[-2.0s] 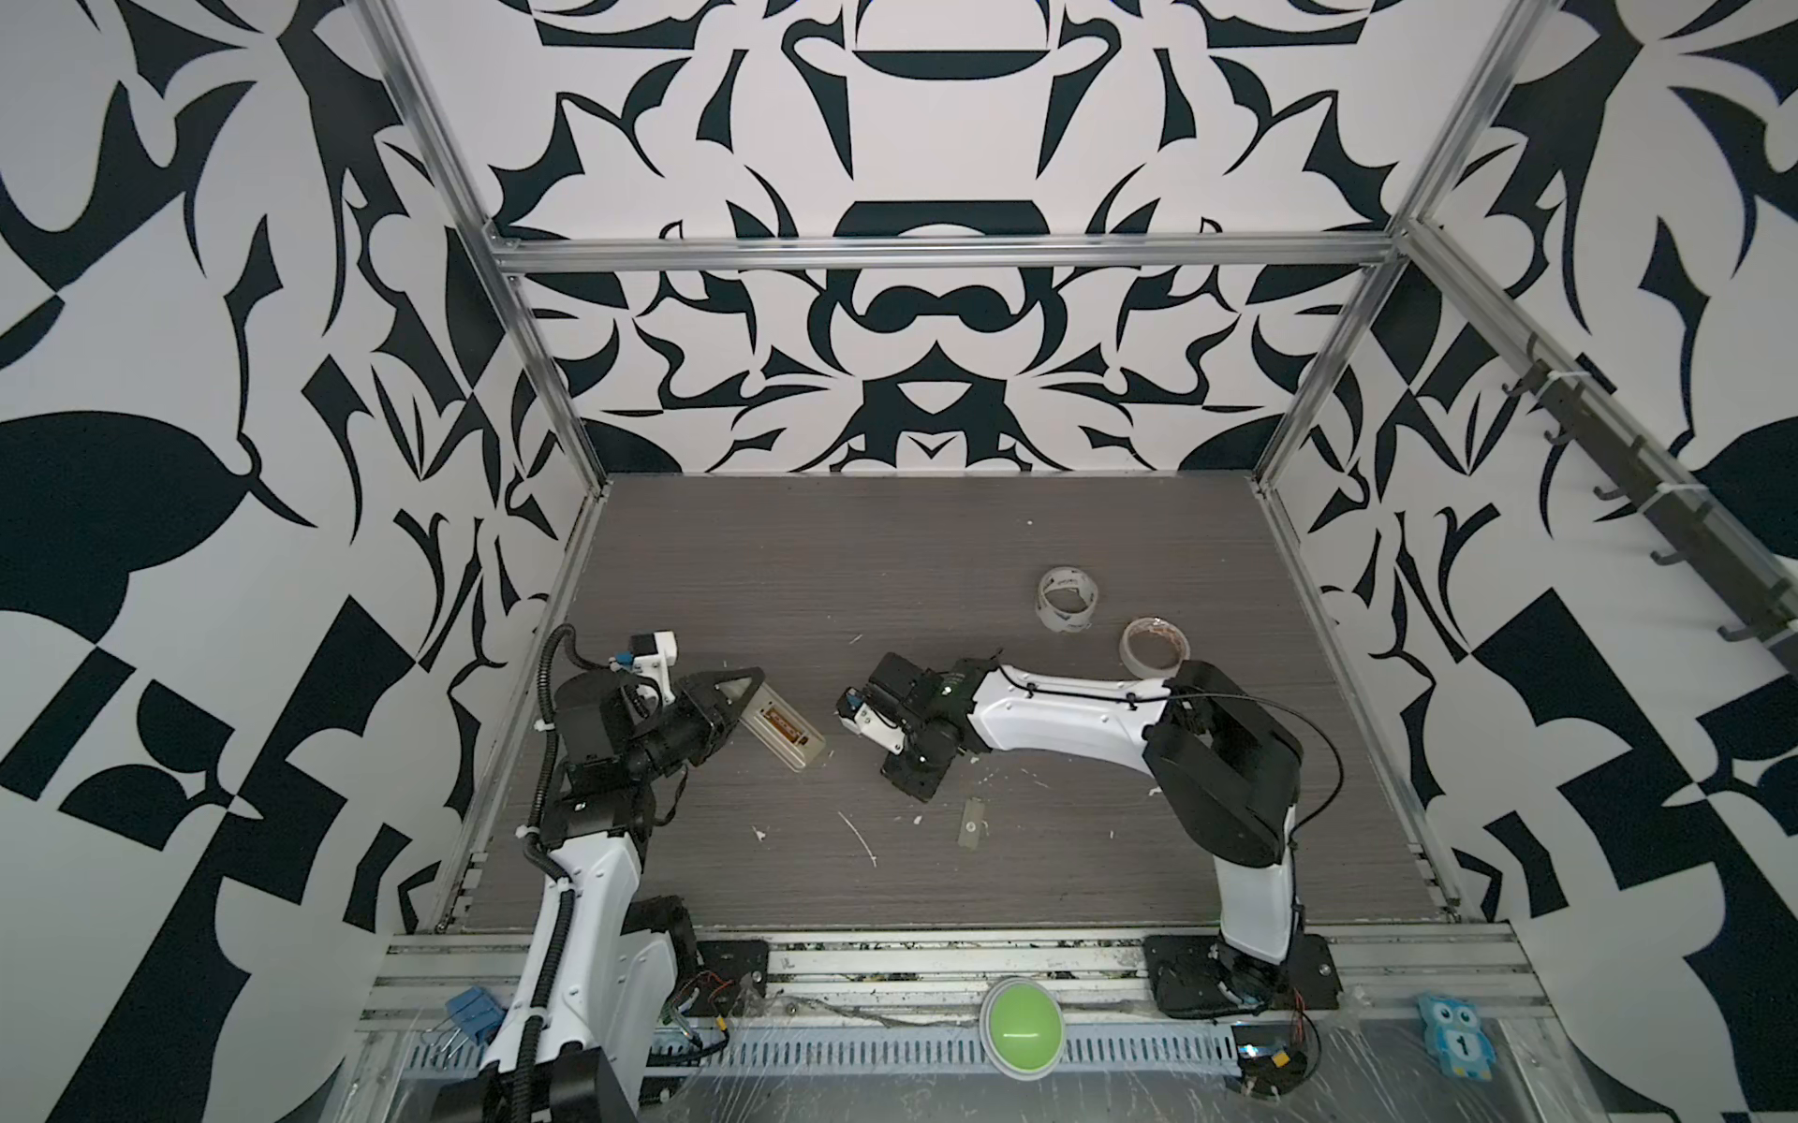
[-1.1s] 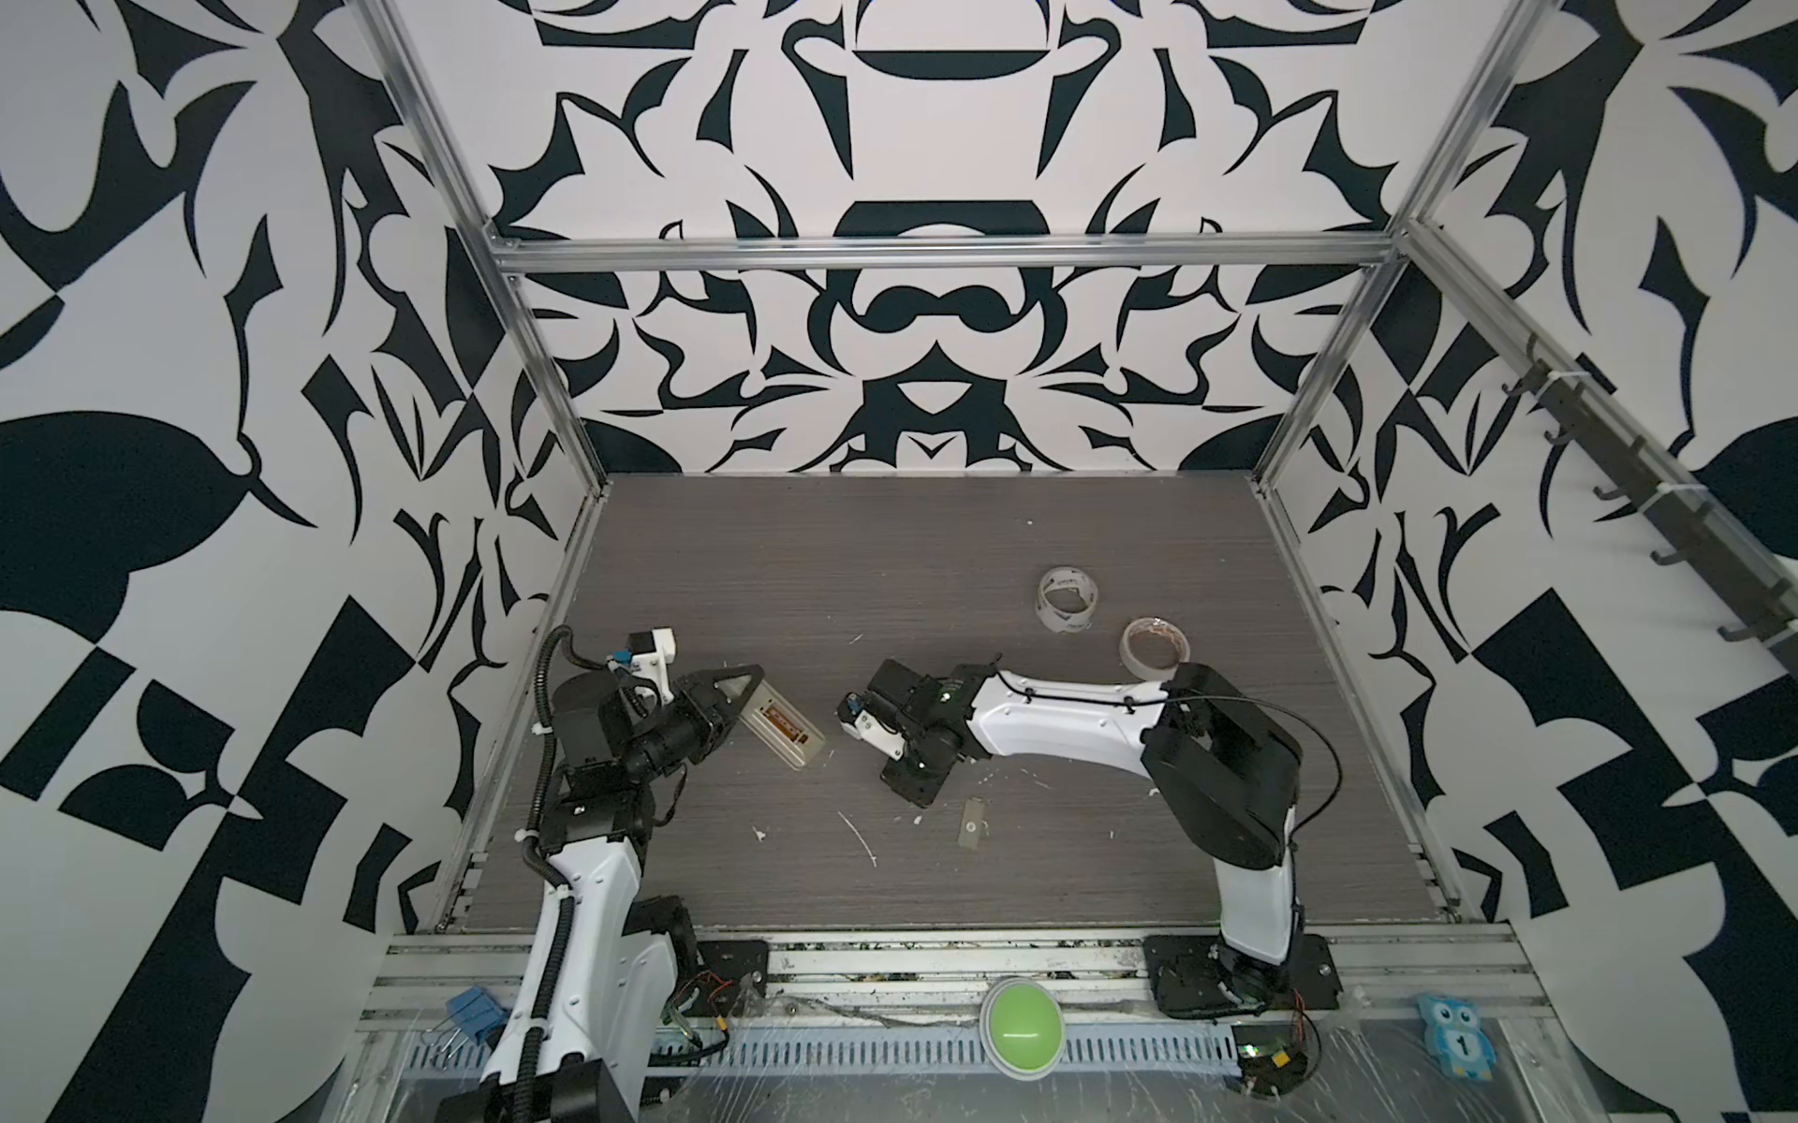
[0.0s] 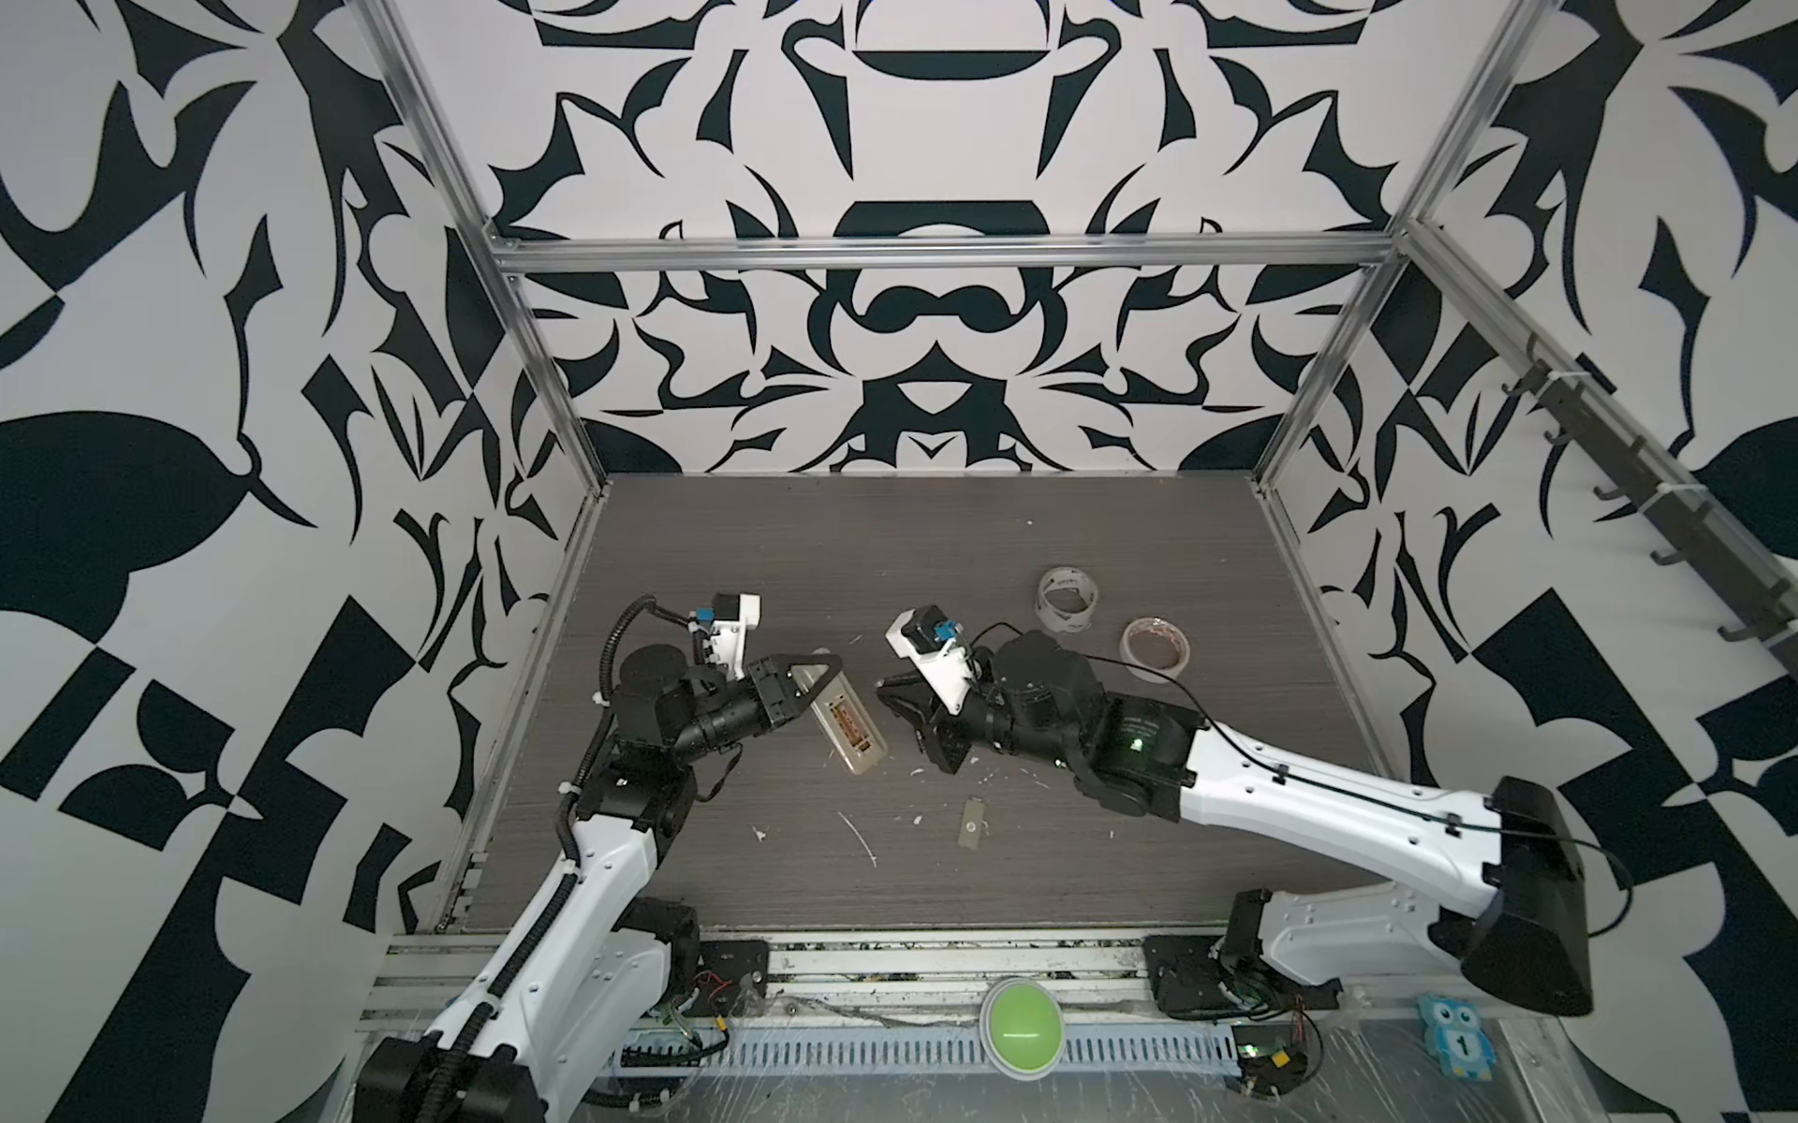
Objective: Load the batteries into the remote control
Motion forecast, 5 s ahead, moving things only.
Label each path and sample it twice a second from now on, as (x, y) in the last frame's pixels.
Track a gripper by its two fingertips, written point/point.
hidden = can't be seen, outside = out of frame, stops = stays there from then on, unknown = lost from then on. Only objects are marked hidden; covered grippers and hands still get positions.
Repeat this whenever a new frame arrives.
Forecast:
white remote control: (843, 716) (843, 716) (842, 716) (840, 715) (838, 714) (837, 713) (840, 719) (843, 724) (838, 741) (842, 765) (845, 772)
black and copper battery: (885, 696) (851, 717) (846, 719) (845, 718) (844, 717) (843, 716) (847, 723) (851, 730) (854, 747) hidden hidden
robot's left gripper: (834, 667)/(840, 663) (836, 667)/(841, 663) (836, 667)/(841, 663) (835, 666)/(841, 663) (834, 664)/(839, 660) (832, 663)/(838, 659) (834, 664)/(839, 660) (838, 674)/(843, 670) (843, 686)/(849, 683) (852, 722)/(859, 718) (852, 724)/(860, 719)
robot's right gripper: (878, 695)/(882, 689) (841, 711)/(845, 704) (836, 706)/(841, 700) (840, 711)/(845, 704) (841, 709)/(845, 702) (837, 711)/(846, 698) (827, 723)/(841, 700) (846, 727)/(863, 692) (872, 777)/(869, 728) (861, 798)/(853, 760) (858, 791)/(850, 758)

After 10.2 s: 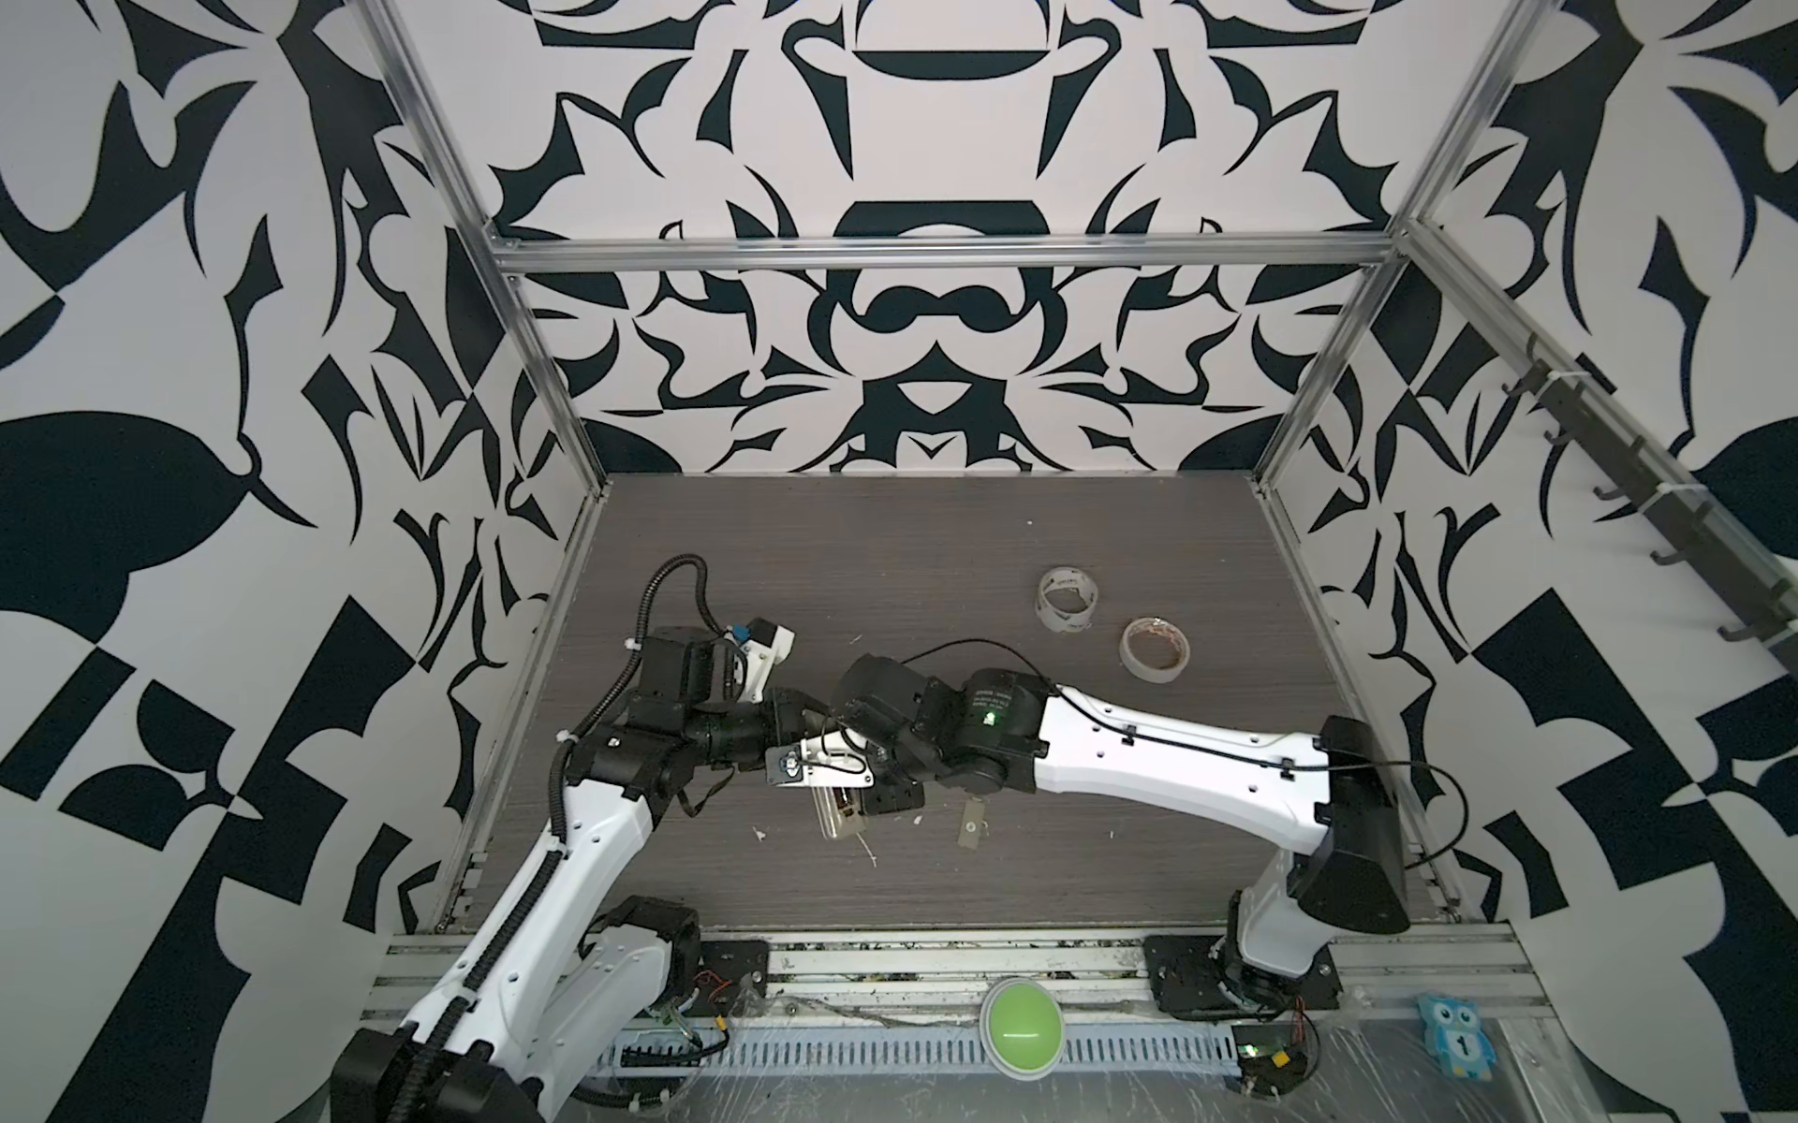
robot's right gripper: (841, 765)/(841, 763) (861, 754)/(861, 744) (906, 715)/(924, 675) (939, 699)/(961, 671) (913, 717)/(935, 692) (913, 735)/(933, 711) (914, 741)/(930, 720) (922, 738)/(925, 733) (932, 741)/(933, 735) (938, 765)/(938, 759) (937, 780)/(937, 774)

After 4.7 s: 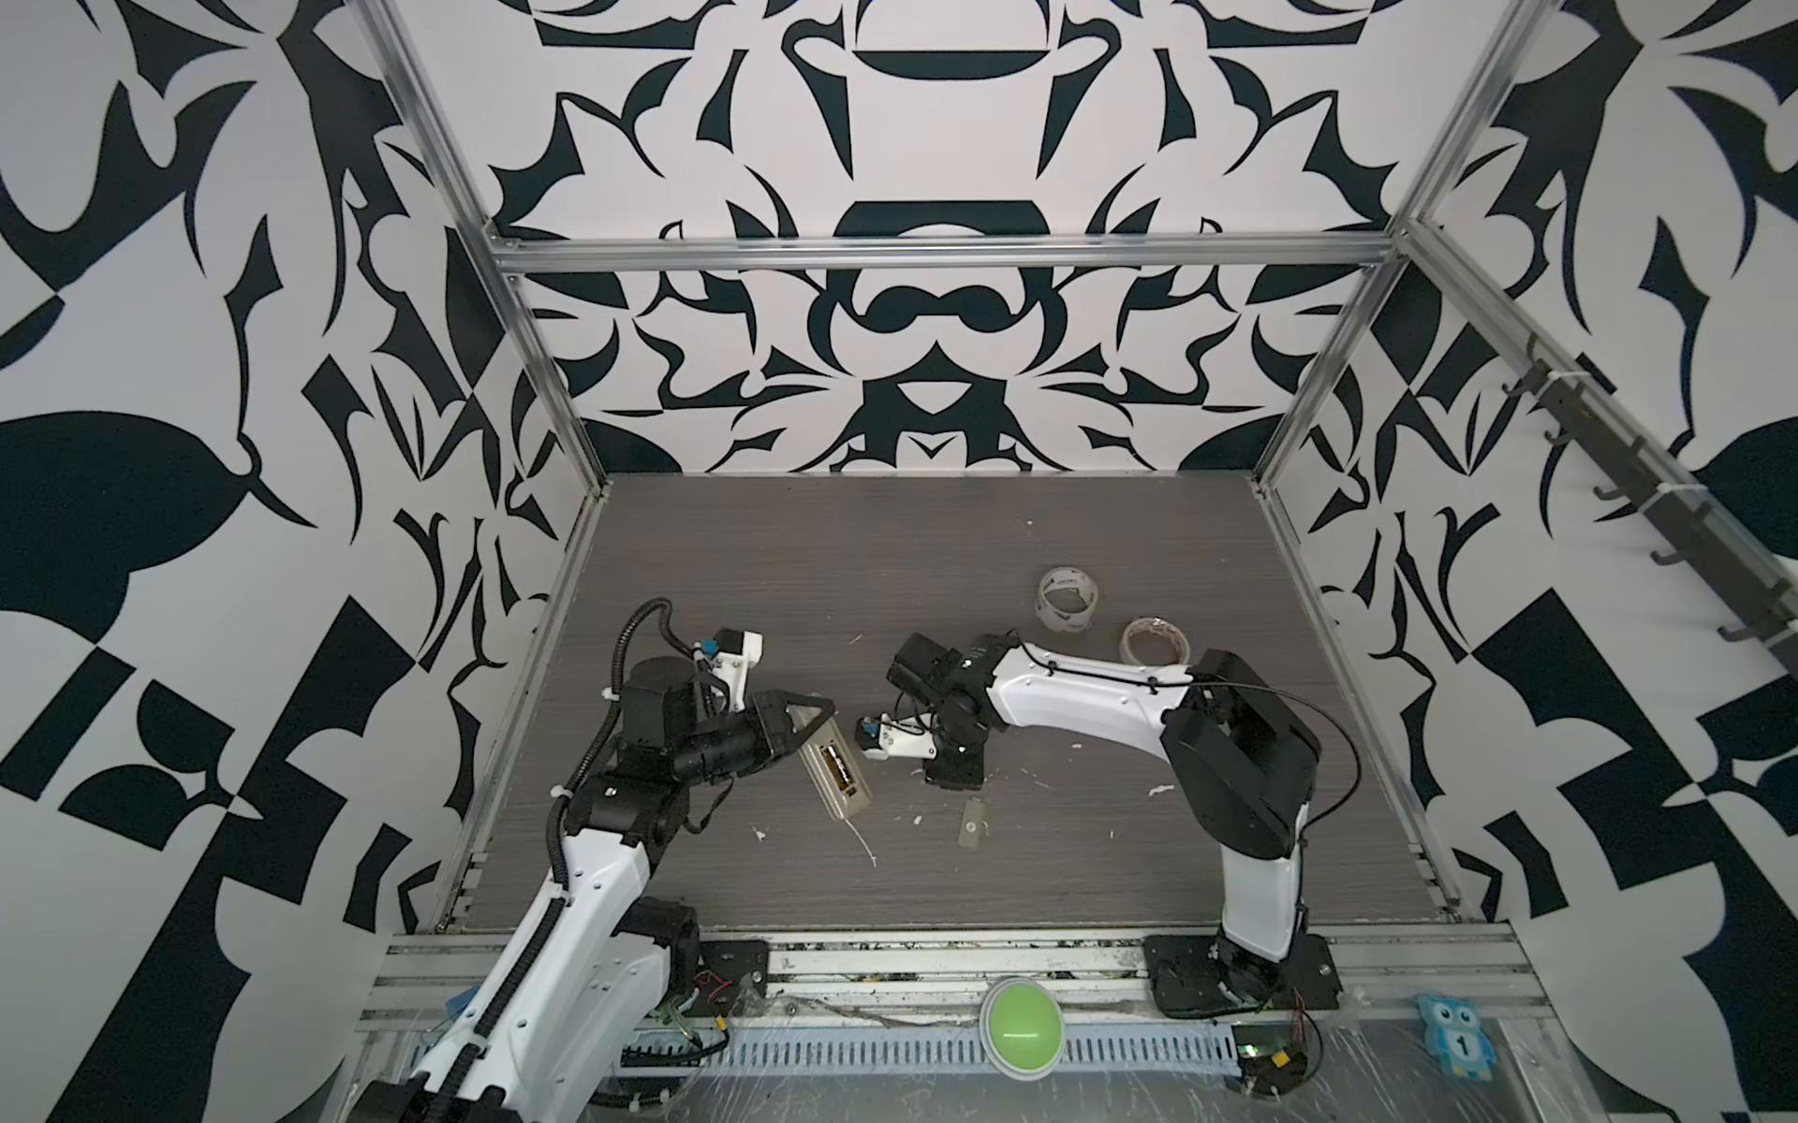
white remote control: (832, 764) (832, 764) (829, 764) (823, 758) (798, 744) (790, 736) stops
black and copper battery: (840, 772) (837, 772) (837, 772) (832, 764) (809, 752) (801, 747) stops
robot's left gripper: (823, 713)/(832, 707) (823, 712)/(831, 707) (823, 711)/(830, 706) (814, 704)/(822, 700) (785, 693)/(795, 690) (774, 687)/(784, 685) stops
robot's right gripper: (941, 778)/(942, 771) (937, 786)/(937, 777) (938, 790)/(937, 762) (935, 751)/(945, 722) (926, 721)/(985, 715) (916, 737)/(962, 766) (921, 753)/(956, 781) (924, 763)/(955, 787) (930, 757)/(958, 780) (929, 764)/(953, 781) (942, 775)/(948, 779)

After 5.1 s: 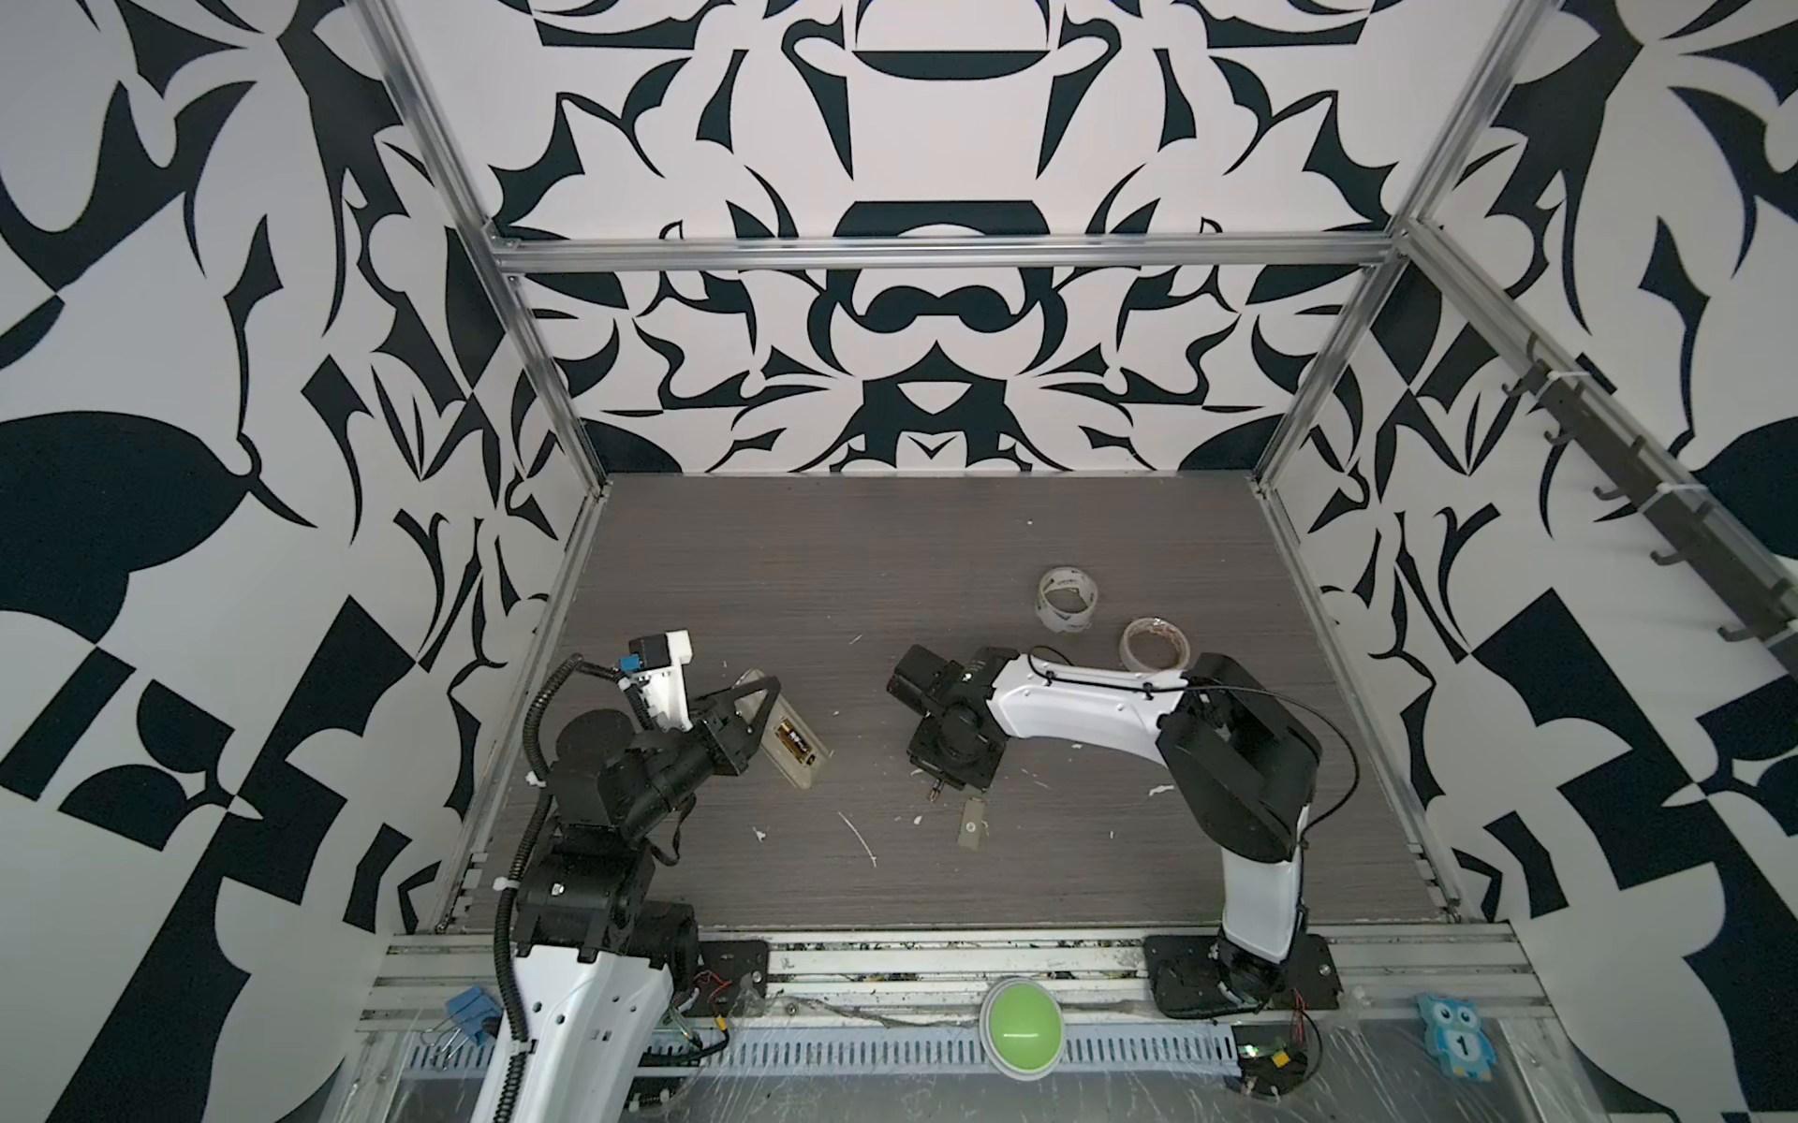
black and copper battery: (938, 780) hidden hidden hidden hidden hidden hidden hidden hidden hidden (888, 727)
robot's right gripper: (943, 775)/(948, 778) (943, 772)/(949, 771) (945, 761)/(954, 758) (940, 765)/(961, 756) (935, 778)/(959, 767) (938, 787)/(957, 778) (942, 787)/(952, 783) (947, 791)/(953, 788) (945, 782)/(950, 779) (914, 749)/(920, 745) (897, 748)/(903, 743)

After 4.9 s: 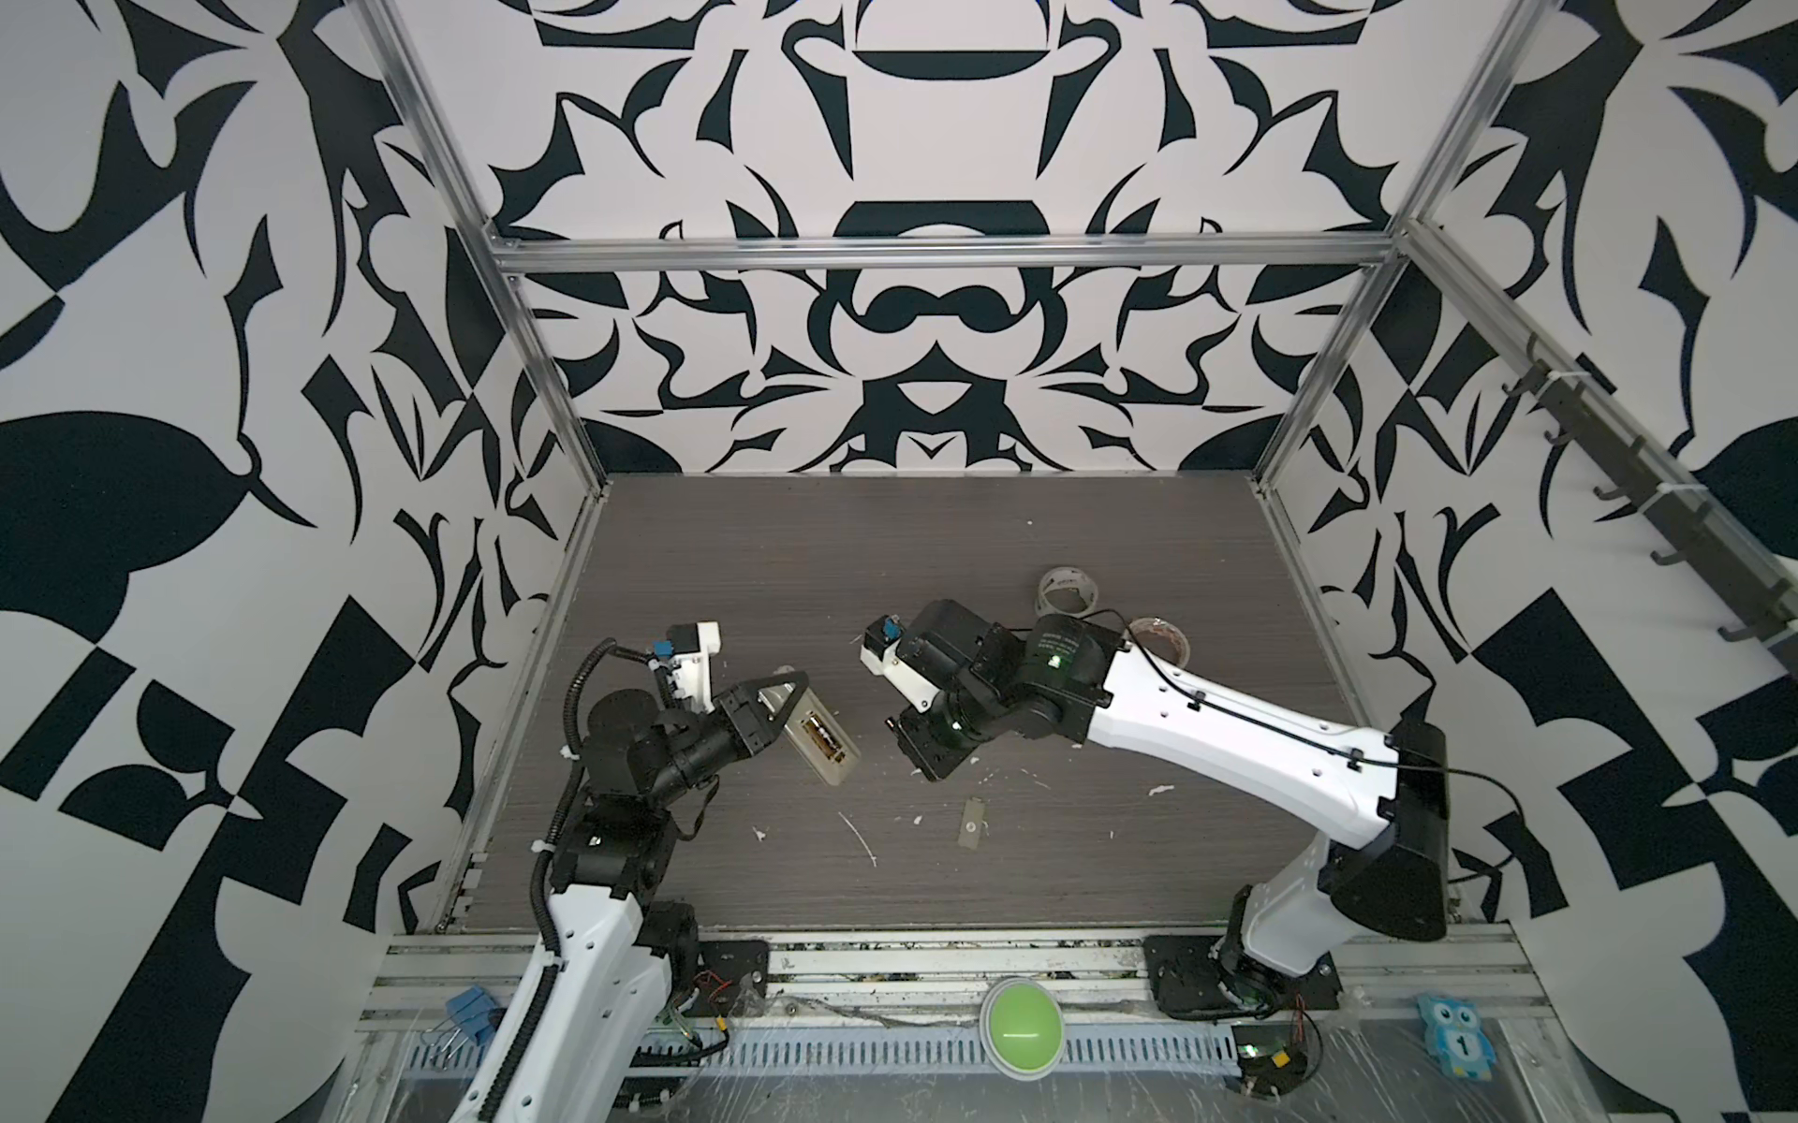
black and copper battery: (896, 727) (857, 724) (834, 730) hidden hidden hidden hidden hidden hidden hidden hidden
robot's right gripper: (903, 748)/(908, 743) (869, 746)/(875, 741) (848, 753)/(854, 748) (838, 755)/(844, 749) (834, 757)/(839, 751) (834, 753)/(839, 747) (834, 747)/(840, 741) (835, 745)/(841, 738) (833, 745)/(845, 732) (831, 745)/(844, 731) (817, 740)/(840, 716)

